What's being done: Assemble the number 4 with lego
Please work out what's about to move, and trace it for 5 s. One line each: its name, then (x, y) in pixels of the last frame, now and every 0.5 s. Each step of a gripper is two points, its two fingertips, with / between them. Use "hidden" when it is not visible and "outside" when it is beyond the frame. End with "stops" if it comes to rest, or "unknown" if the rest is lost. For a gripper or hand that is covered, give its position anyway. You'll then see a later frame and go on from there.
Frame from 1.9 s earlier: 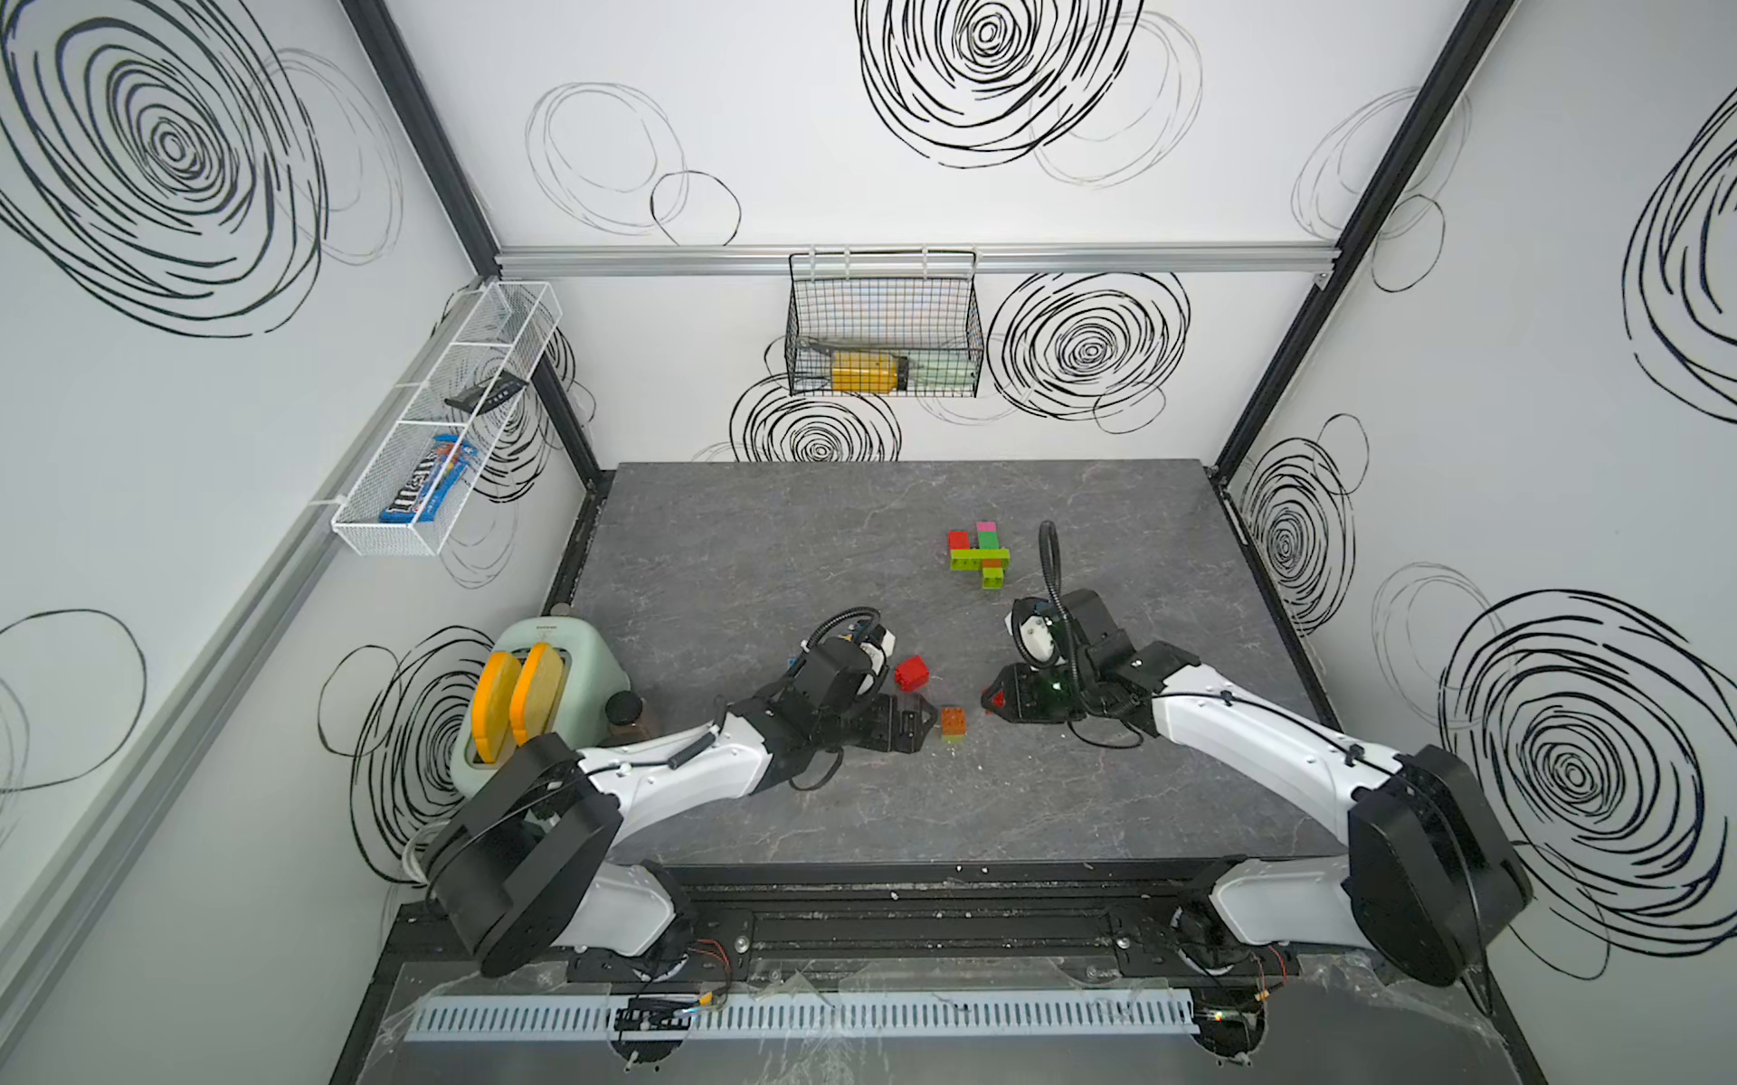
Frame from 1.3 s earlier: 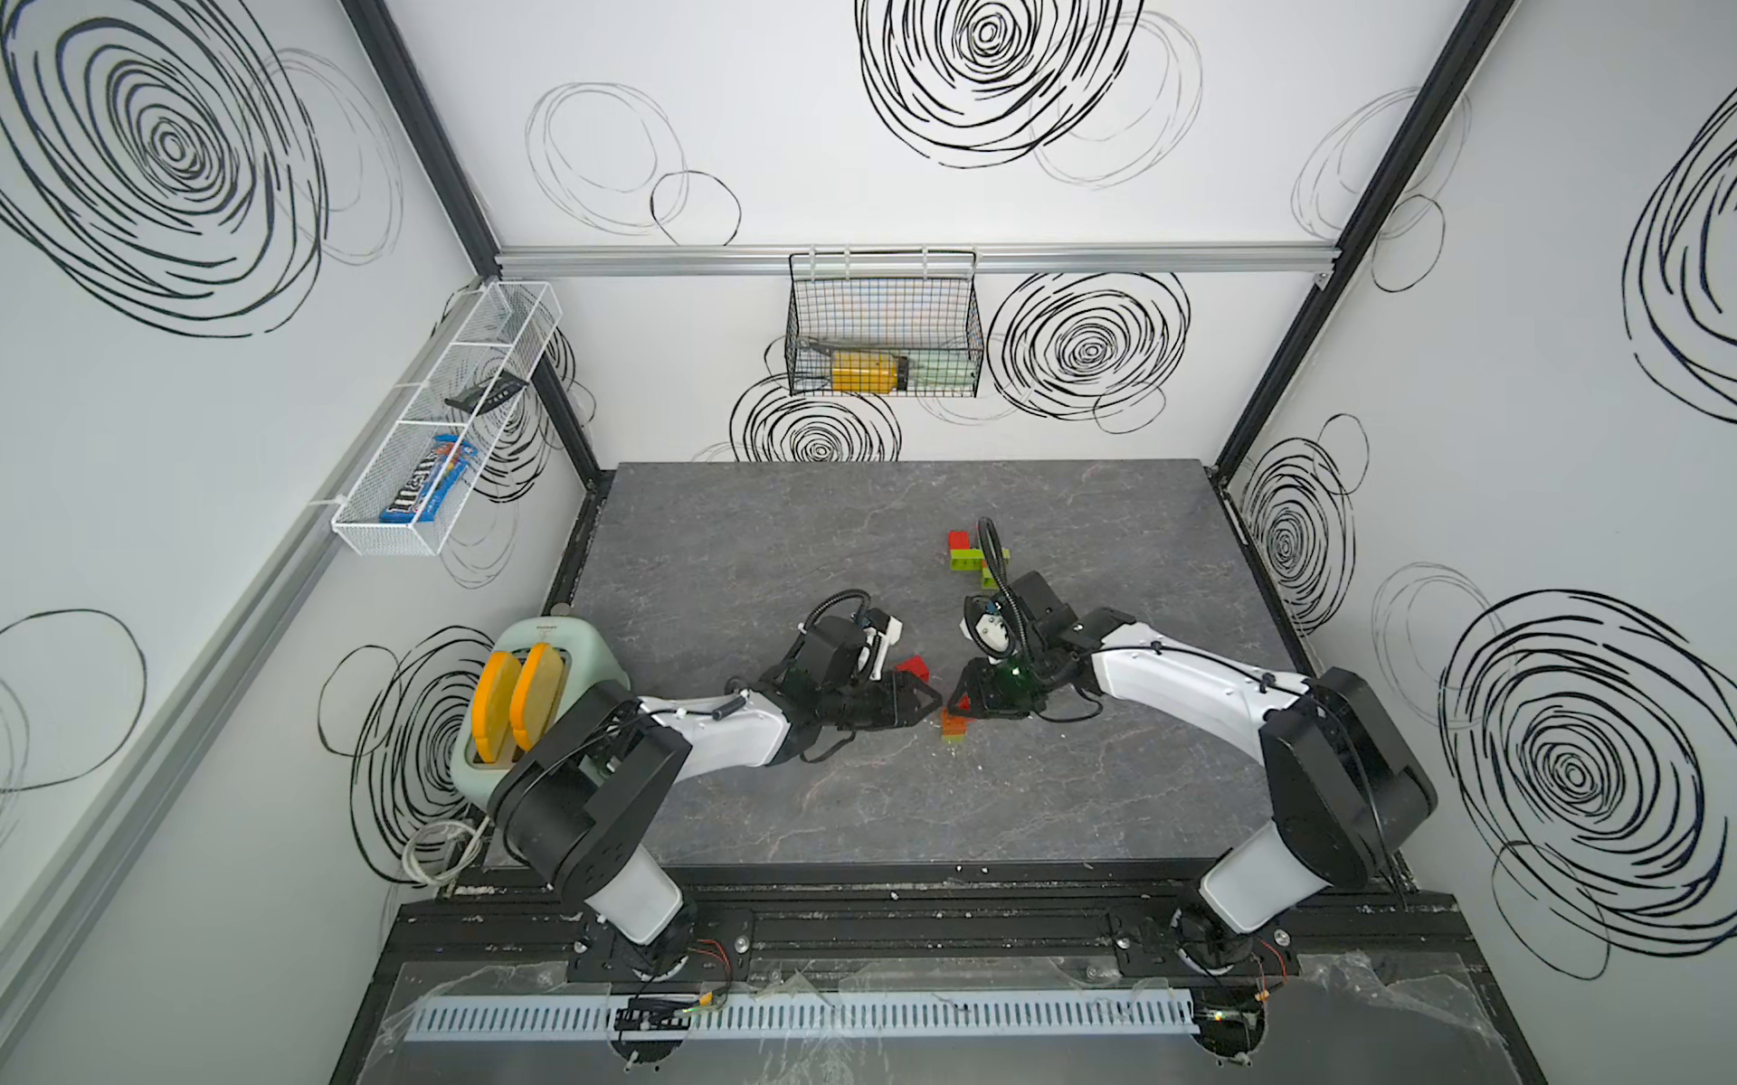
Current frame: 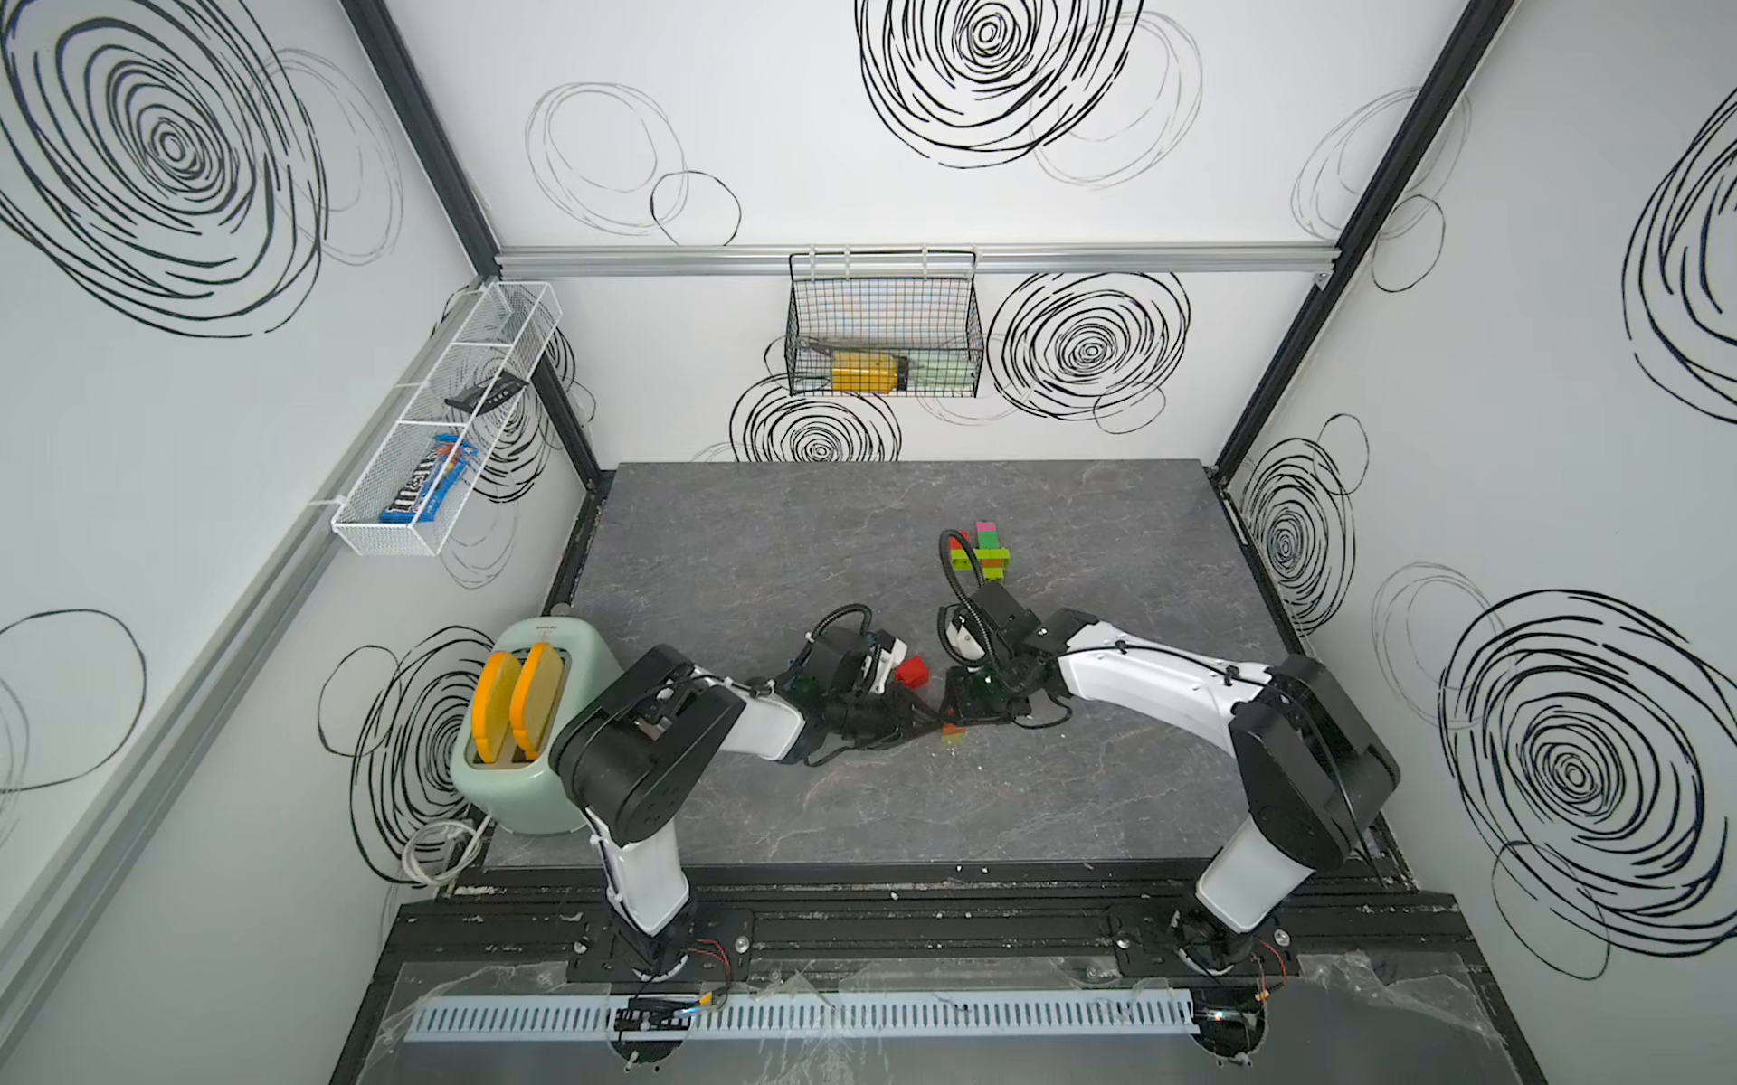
red lego brick: (958, 711) hidden (1018, 735) (1019, 735) (996, 715) (972, 701) (961, 705) stops
right gripper: (950, 719)/(950, 700) (993, 730)/(991, 711) (1010, 738)/(1007, 719) (1011, 741)/(1009, 722) (988, 722)/(987, 703) (964, 711)/(964, 692) stops

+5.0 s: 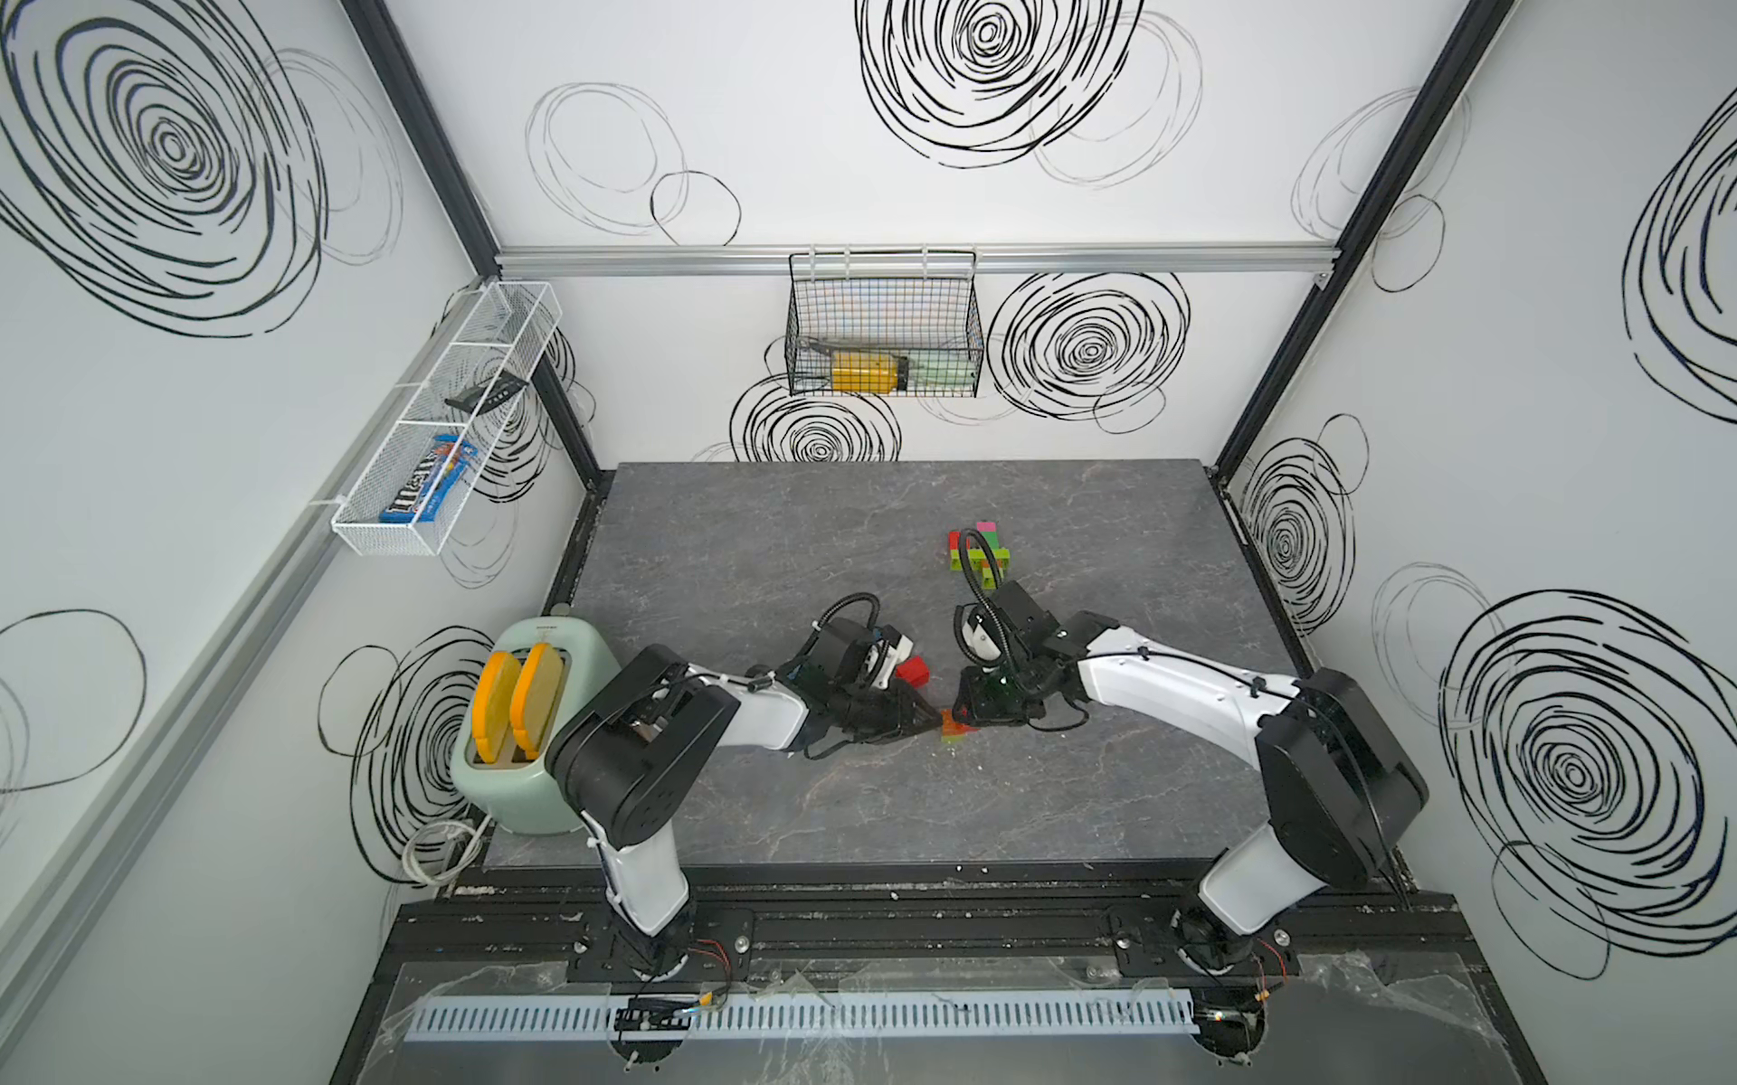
long blue lego brick: hidden hidden hidden hidden hidden hidden hidden hidden (809, 670) (825, 705) hidden
left gripper: (934, 727)/(944, 716) (934, 727)/(944, 716) (934, 727)/(944, 716) (934, 727)/(944, 716) (934, 727)/(944, 716) (911, 713)/(920, 695) (884, 697)/(891, 671) (855, 674)/(860, 641) (839, 637)/(844, 608) (860, 705)/(871, 673) (869, 748)/(889, 700)
right gripper: (961, 722)/(958, 703) (959, 720)/(956, 701) (958, 714)/(954, 697) (956, 711)/(950, 695) (958, 716)/(950, 699) (953, 719)/(943, 696) (947, 722)/(935, 692) (945, 710)/(935, 673) (969, 681)/(961, 640) (969, 678)/(961, 637) (985, 678)/(979, 635)

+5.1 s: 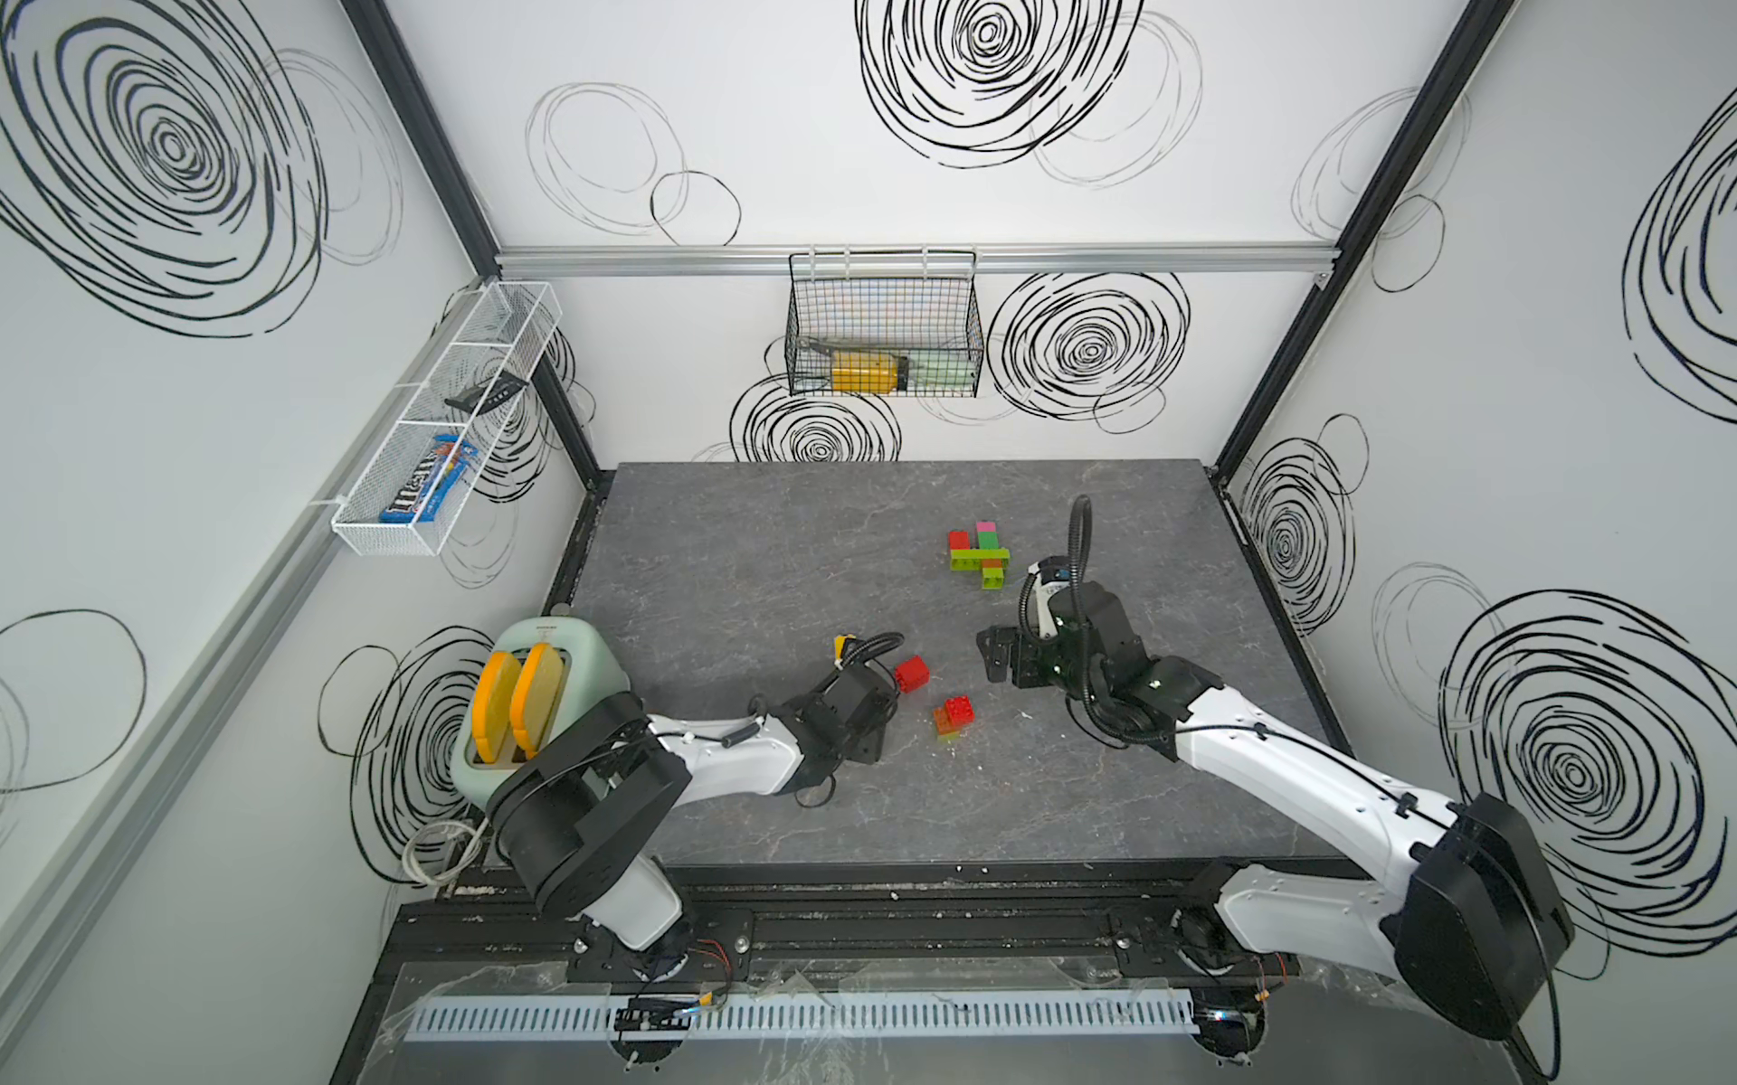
long blue lego brick: hidden hidden hidden (858, 689) (915, 700) (920, 714) (923, 727) stops
left gripper: (871, 757)/(893, 705) (844, 743)/(863, 697) (852, 738)/(866, 692) (852, 757)/(871, 700) (890, 743)/(925, 689) (899, 749)/(929, 697) (907, 759)/(933, 708) (915, 759)/(939, 711) stops
right gripper: (988, 678)/(982, 635) (996, 667)/(991, 624) (1007, 667)/(1002, 627) (1015, 665)/(1007, 621) (1023, 670)/(1007, 627) (1020, 700)/(992, 659) (1012, 720)/(974, 682) (1009, 727)/(969, 692) (1002, 730)/(965, 698) (987, 733)/(958, 706) (979, 735)/(953, 710)

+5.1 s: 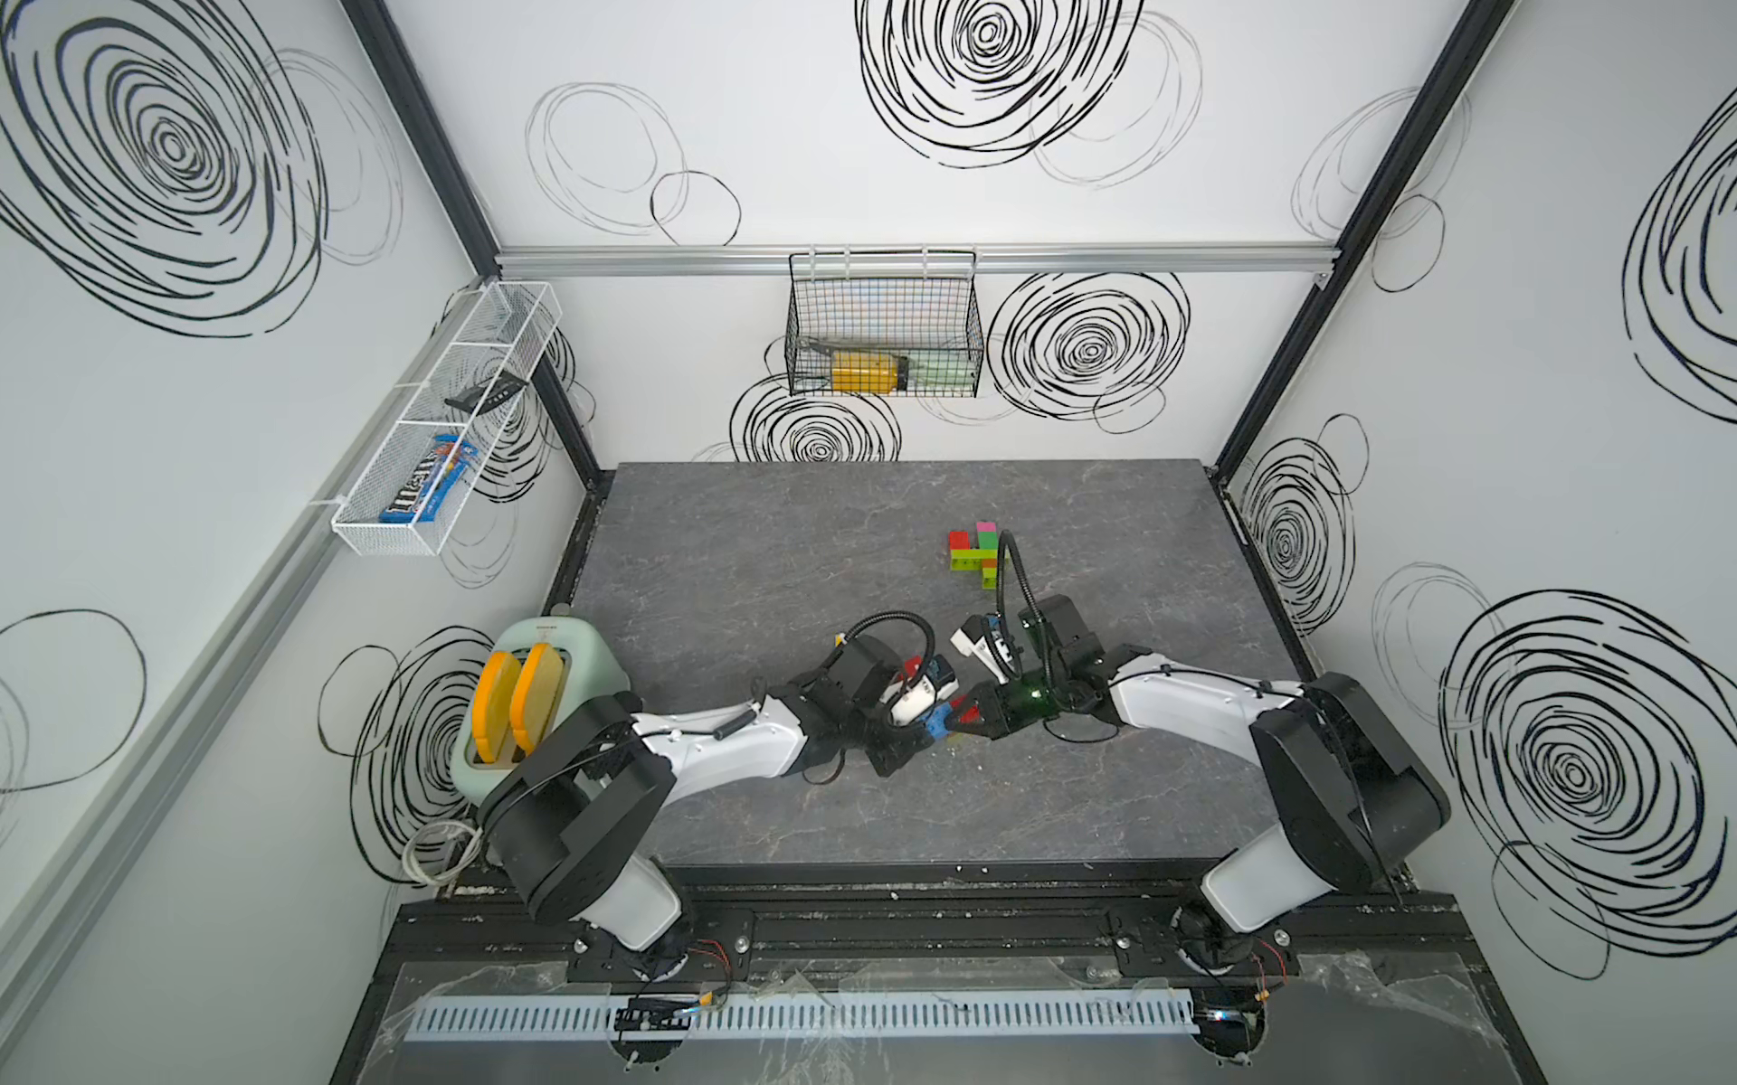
yellow lego brick: (847, 651) (847, 651) (847, 651) hidden (847, 651) hidden hidden hidden hidden (896, 652) (930, 676)
left gripper: (917, 749)/(944, 703) (920, 746)/(947, 703) (923, 745)/(945, 701) (932, 744)/(937, 696) (919, 744)/(933, 701) (884, 701)/(902, 664) (858, 677)/(880, 657) (844, 667)/(868, 662) (854, 666)/(876, 652) (887, 679)/(905, 650) (917, 700)/(934, 669)
right gripper: (977, 735)/(953, 711) (974, 730)/(947, 711) (975, 722)/(947, 706) (977, 724)/(944, 708) (973, 723)/(939, 707) (969, 722)/(934, 705) (967, 720)/(932, 705) (966, 717)/(931, 701) (965, 701)/(929, 680) (966, 687)/(928, 661) (967, 694)/(932, 666)

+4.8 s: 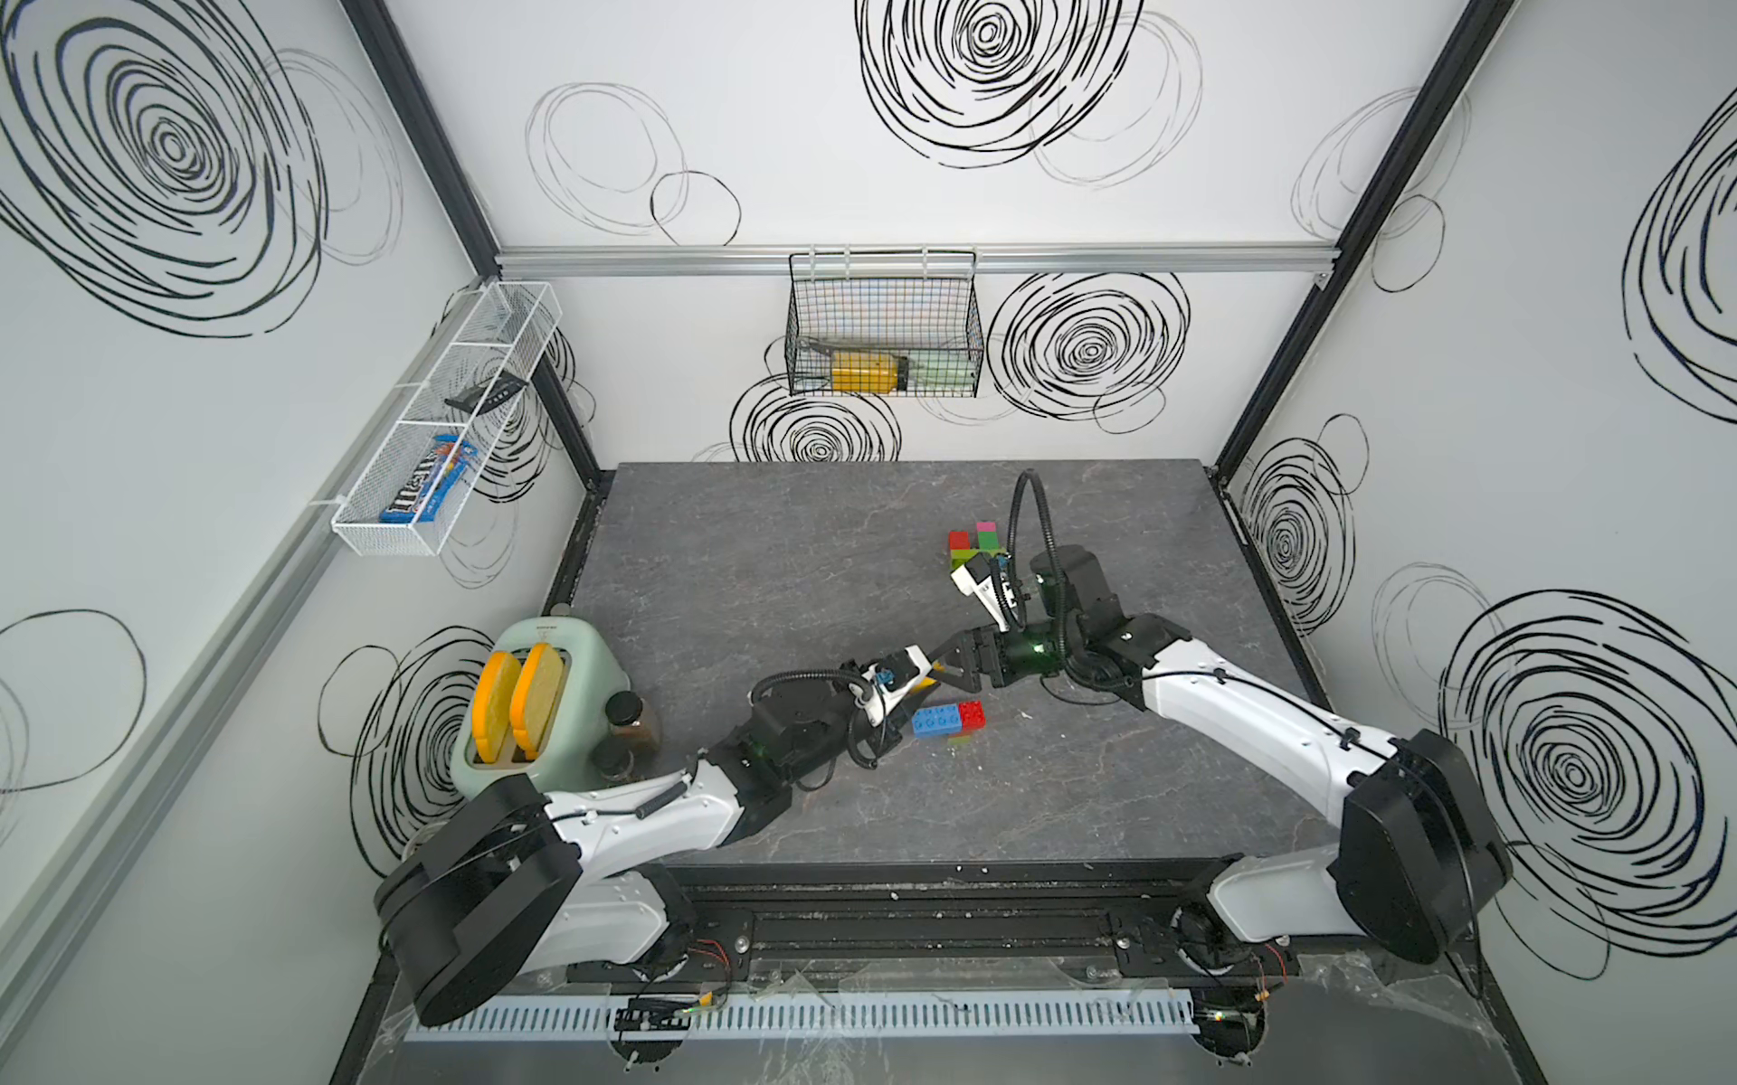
yellow lego brick: (925, 678) (936, 673) (958, 673) hidden hidden hidden hidden hidden hidden (958, 700) (958, 700)
pink lego brick: hidden hidden hidden hidden hidden (776, 732) (776, 732) (776, 732) hidden hidden (830, 754)
left gripper: (915, 700)/(931, 670) (920, 700)/(939, 667) (887, 729)/(913, 674) (849, 714)/(863, 653) (832, 705)/(840, 644) (829, 706)/(837, 648) (821, 710)/(829, 655) (813, 719)/(821, 667) (805, 735)/(815, 687) (821, 743)/(831, 701) (845, 743)/(858, 704)
right gripper: (969, 692)/(931, 665) (964, 697)/(934, 667) (968, 695)/(948, 667) (963, 719)/(946, 688) (958, 730)/(942, 697) (954, 730)/(938, 697) (951, 732)/(934, 697) (946, 730)/(929, 697) (942, 730)/(924, 695) (938, 721)/(925, 680) (935, 716)/(924, 671)

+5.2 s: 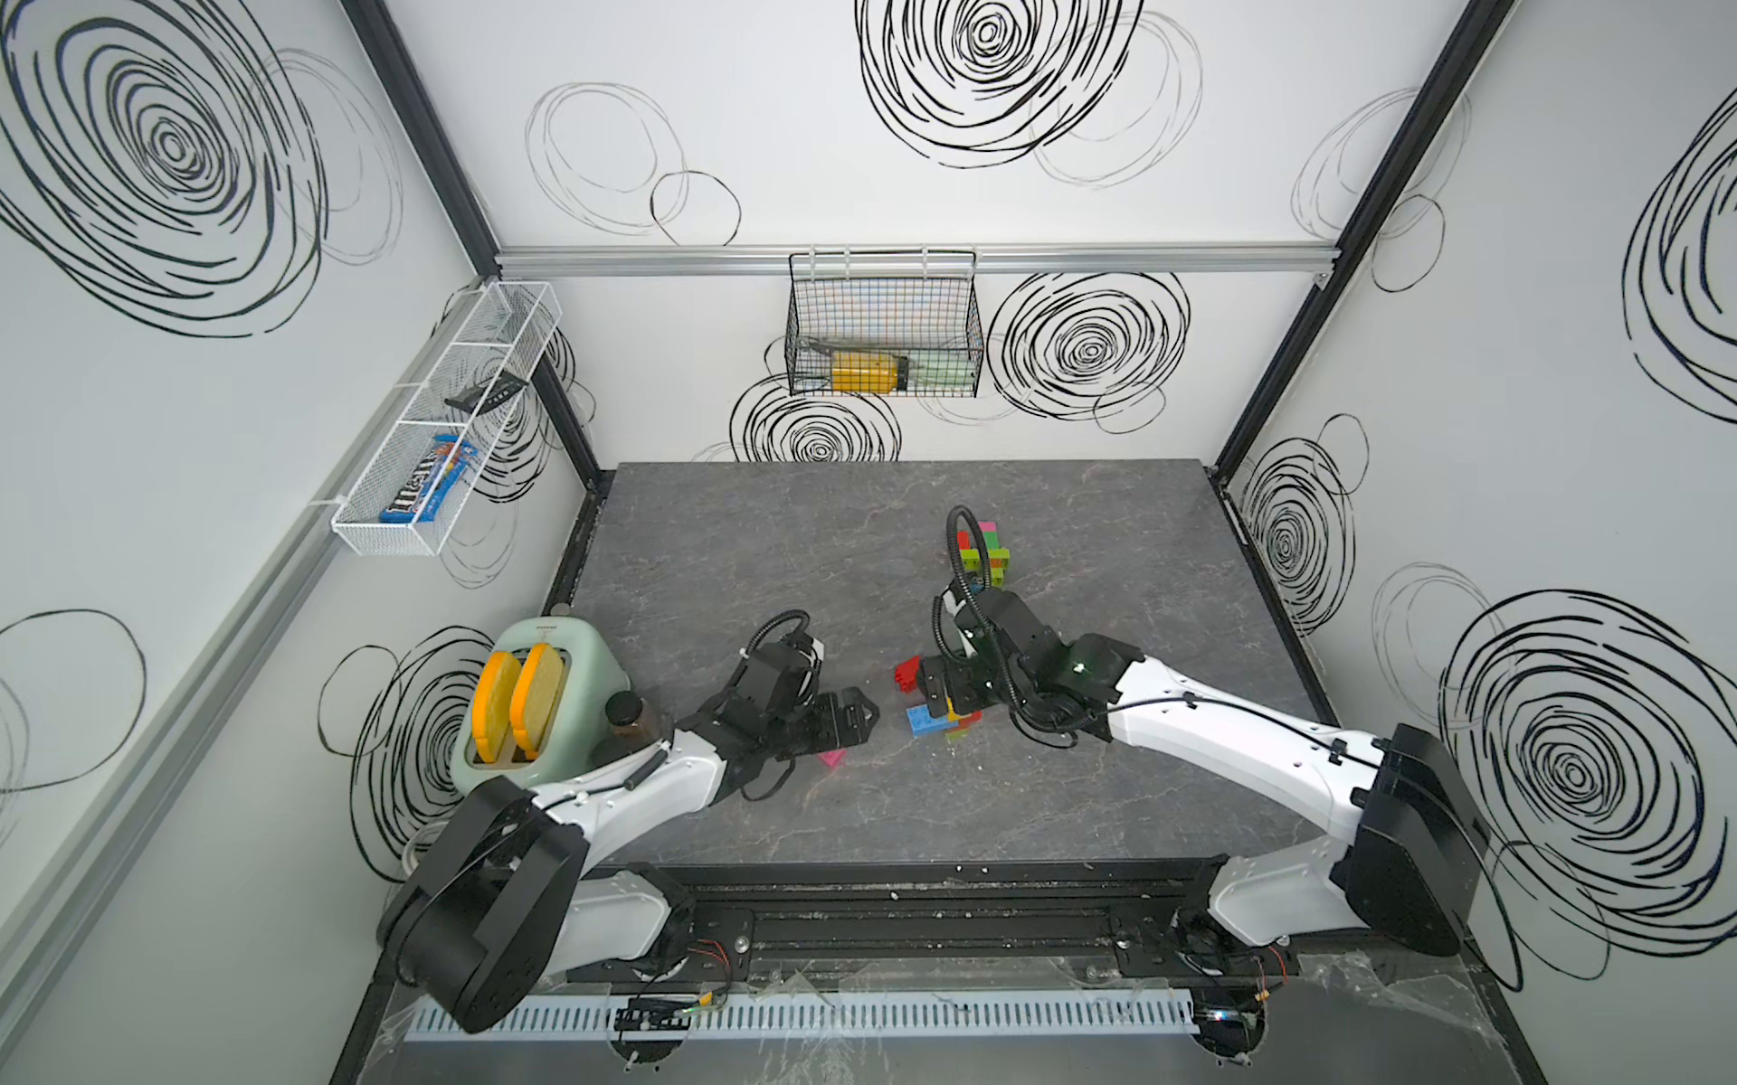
pink lego brick: (830, 754) (828, 752) hidden hidden hidden hidden (955, 632) (966, 667) hidden hidden hidden
left gripper: (855, 741)/(871, 703) (798, 698)/(787, 655) (760, 681)/(746, 640) (755, 681)/(741, 640) (773, 682)/(761, 640) (801, 686)/(793, 642) (873, 698)/(879, 652) (900, 711)/(909, 665) (893, 720)/(901, 678) (897, 732)/(907, 694) (898, 735)/(909, 697)
right gripper: (934, 716)/(923, 670) (861, 750)/(832, 717) (841, 781)/(812, 751) (841, 776)/(812, 749) (873, 726)/(843, 699) (909, 684)/(879, 655) (963, 672)/(934, 636) (979, 696)/(955, 662) (962, 709)/(945, 676) stops

